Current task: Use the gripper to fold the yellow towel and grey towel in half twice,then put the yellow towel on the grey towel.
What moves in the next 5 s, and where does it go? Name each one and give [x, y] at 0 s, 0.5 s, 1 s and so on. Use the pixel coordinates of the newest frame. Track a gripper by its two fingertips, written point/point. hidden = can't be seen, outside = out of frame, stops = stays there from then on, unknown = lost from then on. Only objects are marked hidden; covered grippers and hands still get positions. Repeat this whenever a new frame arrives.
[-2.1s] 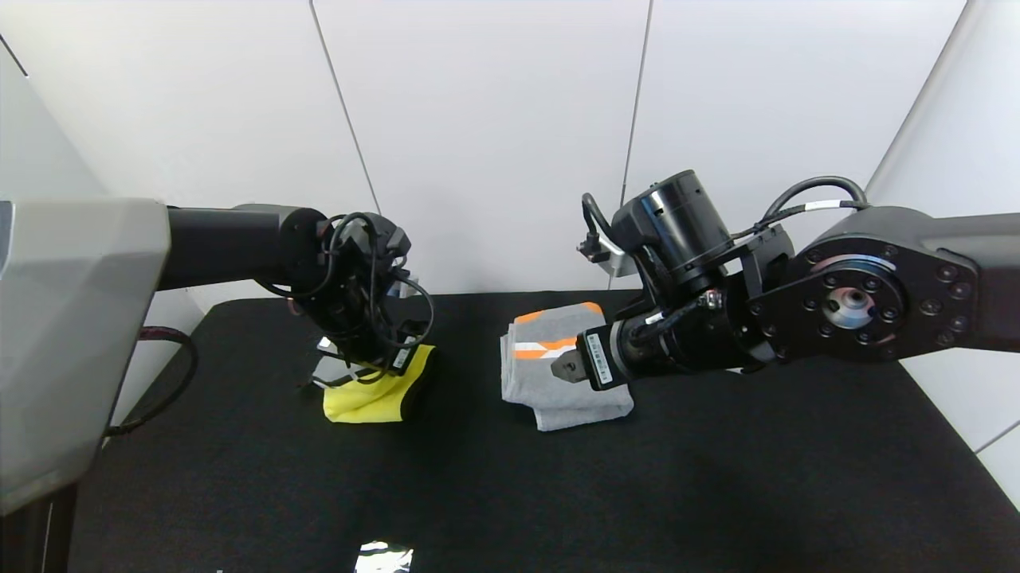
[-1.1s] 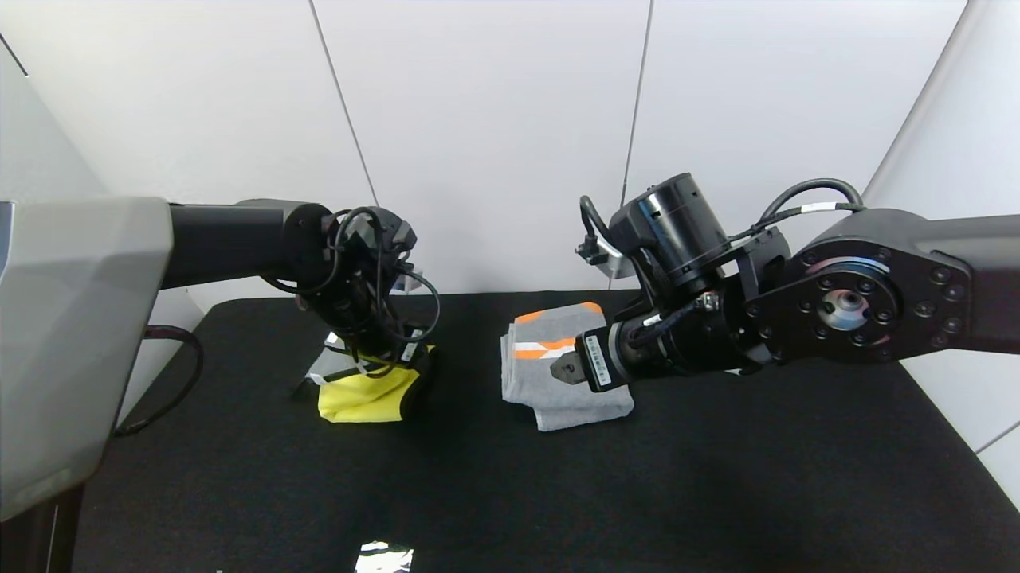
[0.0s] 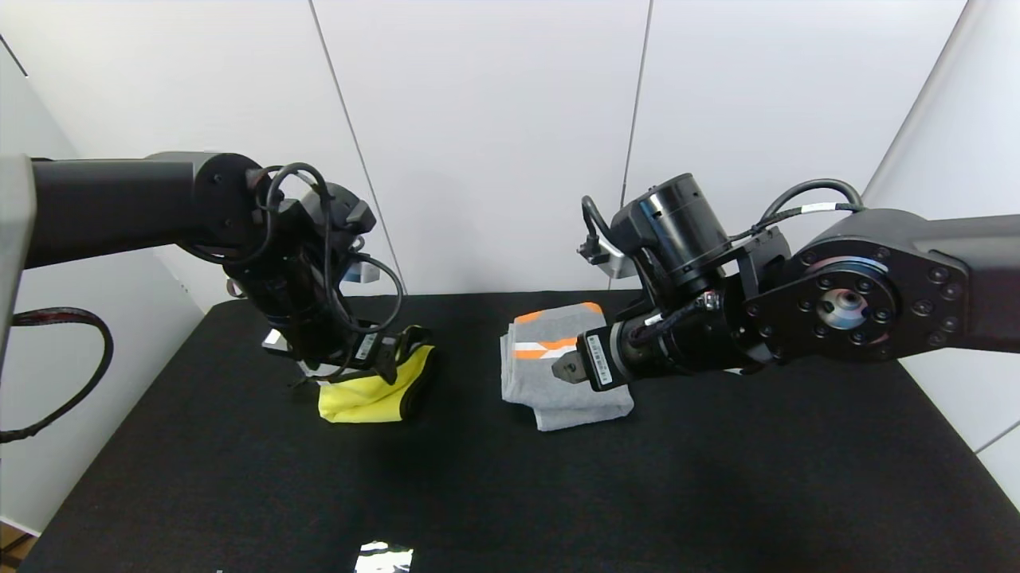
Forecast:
robot's left gripper: [309, 366]/[382, 380] [275, 406]/[352, 424] [301, 410]/[373, 420] [304, 404]/[374, 410] [316, 381]/[384, 383] [335, 358]/[401, 361] [361, 346]/[425, 352] [393, 326]/[455, 332] [412, 329]/[473, 337] [407, 317]/[469, 324] [358, 323]/[424, 328]

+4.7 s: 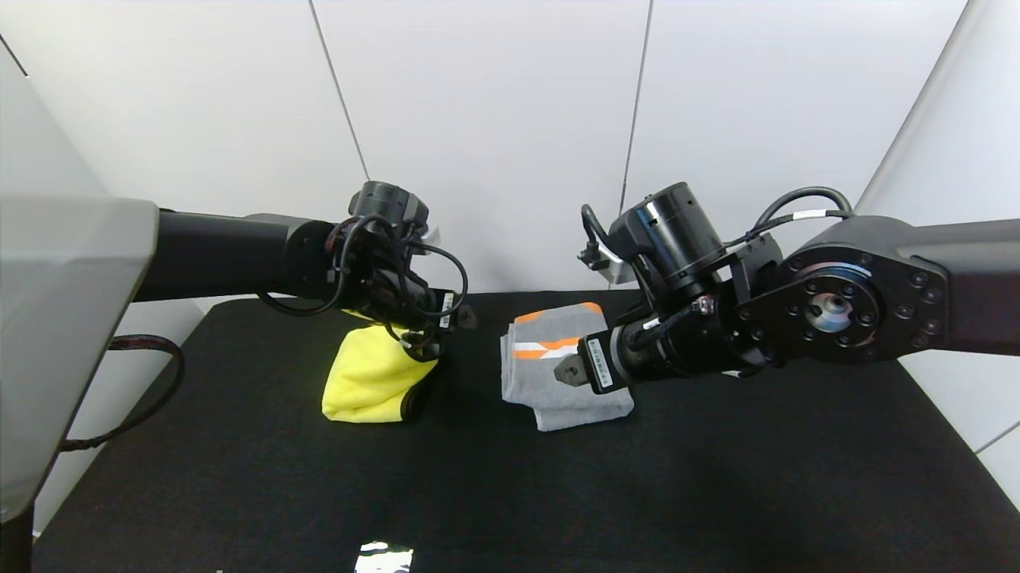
robot's left gripper: [406, 316]/[469, 323] [338, 317]/[407, 320] [303, 329]/[375, 331] [288, 341]/[362, 344] [285, 345]/[360, 347] [268, 381]/[342, 381] [273, 376]/[344, 369] [277, 376]/[343, 362] [284, 385]/[347, 369] [303, 389]/[360, 369] [316, 394]/[369, 373]

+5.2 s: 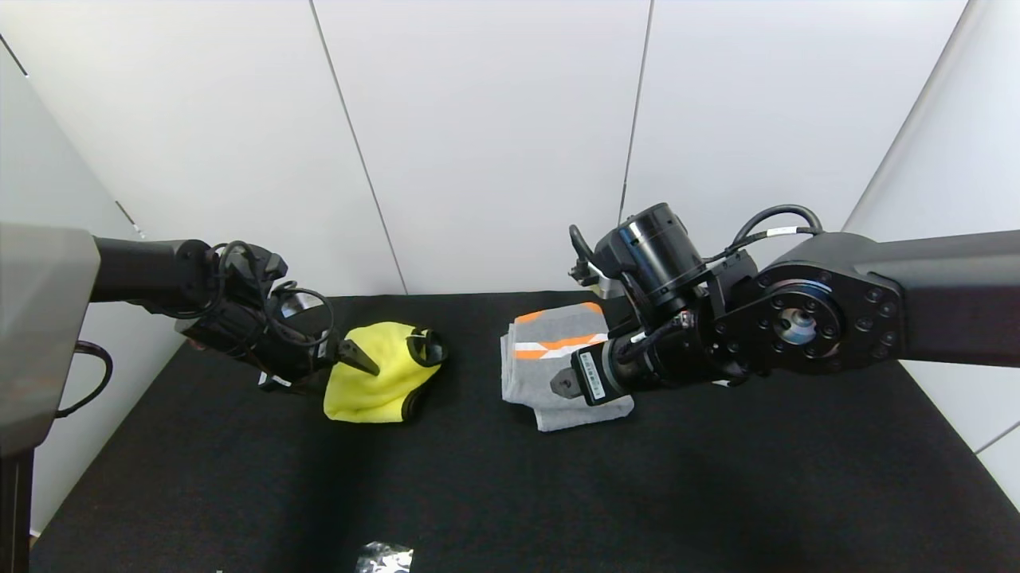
yellow towel: [382, 371] [380, 371] [379, 371] [376, 365] [374, 346] [382, 315] [406, 293] [445, 286] [485, 280] [538, 282] [581, 284]
robot's left gripper: [319, 396]/[372, 375] [334, 393]/[363, 381] [346, 386]/[349, 384] [343, 378]/[346, 377] [340, 349]/[343, 348] [351, 311]/[355, 309] [375, 288]/[378, 286] [417, 288]/[420, 286] [460, 275]/[464, 273] [520, 263]/[524, 261] [550, 268]/[555, 266]
robot's right gripper: [558, 387]/[629, 364] [558, 387]/[629, 364] [558, 387]/[629, 364] [564, 379]/[635, 358] [590, 339]/[658, 329] [634, 295]/[699, 295] [657, 272]/[721, 277] [666, 263]/[730, 269] [672, 256]/[735, 264] [679, 250]/[742, 259] [681, 248]/[745, 257]

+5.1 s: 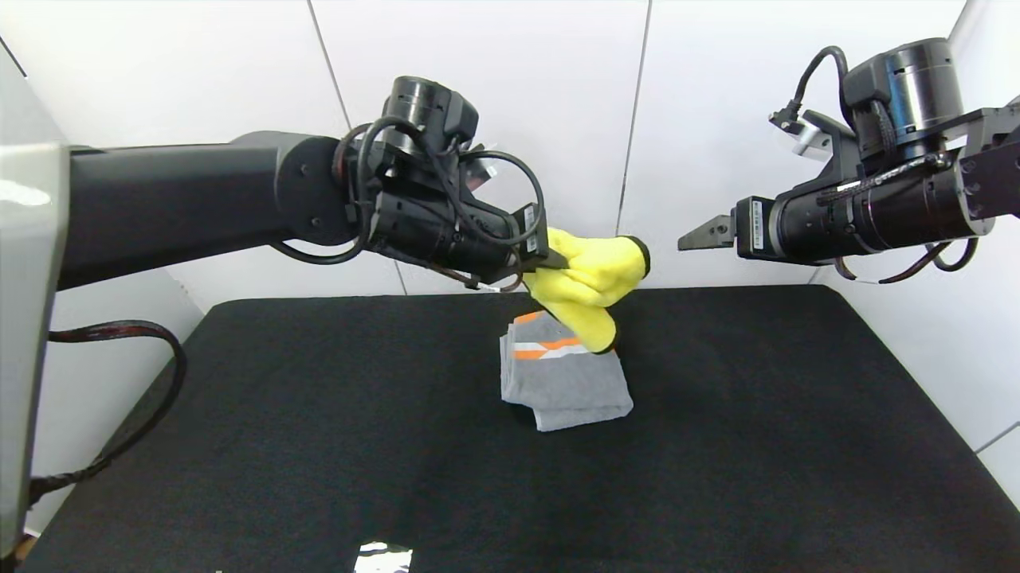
yellow towel: [585, 283] [612, 282] [630, 294] [630, 309] [617, 331] [594, 348] [581, 357] [574, 361] stops
robot's left gripper: [556, 268]/[561, 266] [588, 268]/[592, 267] [603, 282]/[607, 281] [606, 296]/[610, 295] [596, 325]/[600, 323] [563, 350]/[567, 349] [539, 368]/[542, 368] [527, 371]/[546, 369] [515, 370]/[558, 366] [503, 364]/[556, 358] [483, 351]/[542, 346]

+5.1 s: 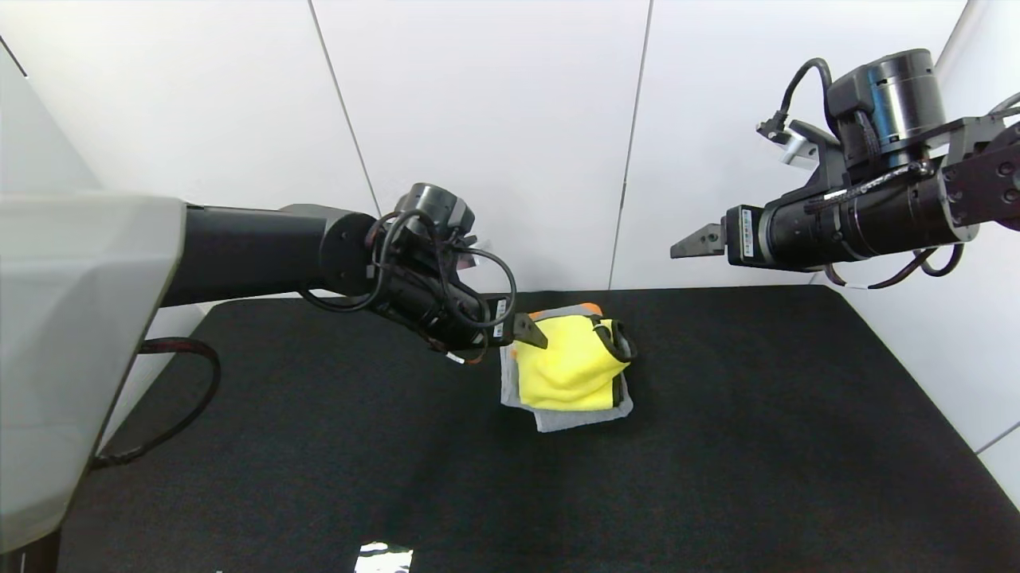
robot's left gripper: [480, 349]/[540, 345] [462, 339]/[526, 338] [420, 321]/[490, 323] [400, 306]/[474, 307] [355, 302]/[435, 301] [328, 296]/[410, 296] [252, 319]/[342, 323] [181, 330]/[282, 337] [88, 358]/[197, 370] outside/[97, 423] outside/[1, 512]
robot's right gripper: [674, 255]/[737, 263] [673, 258]/[736, 266] [670, 269]/[732, 276] [676, 272]/[739, 278] [699, 270]/[765, 277] [723, 272]/[791, 277] [785, 288]/[863, 290] [848, 298]/[932, 297] [941, 330]/outside outside outside

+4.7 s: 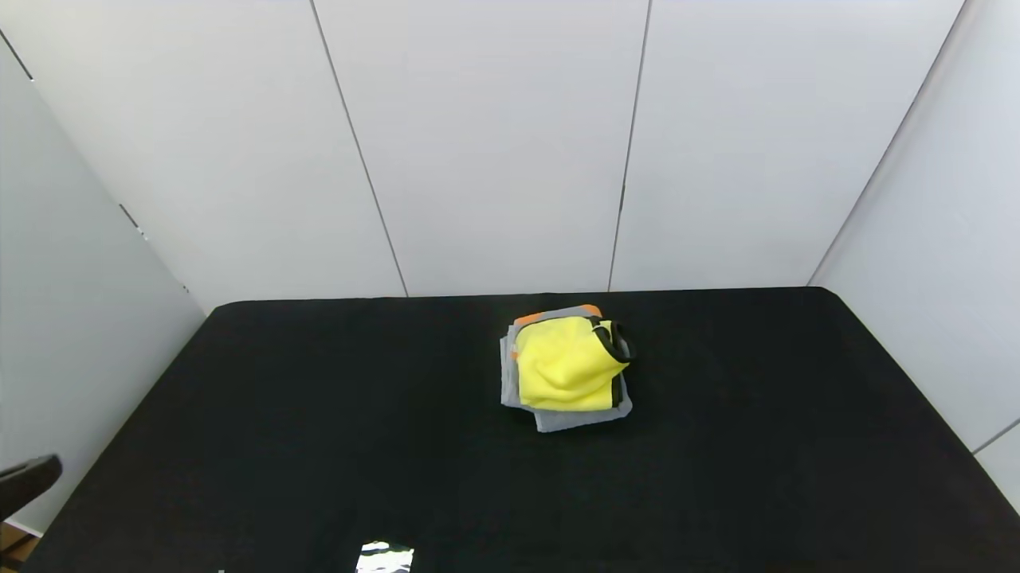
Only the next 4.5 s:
robot's left gripper: outside/[52, 456] outside outside outside outside outside outside outside outside outside

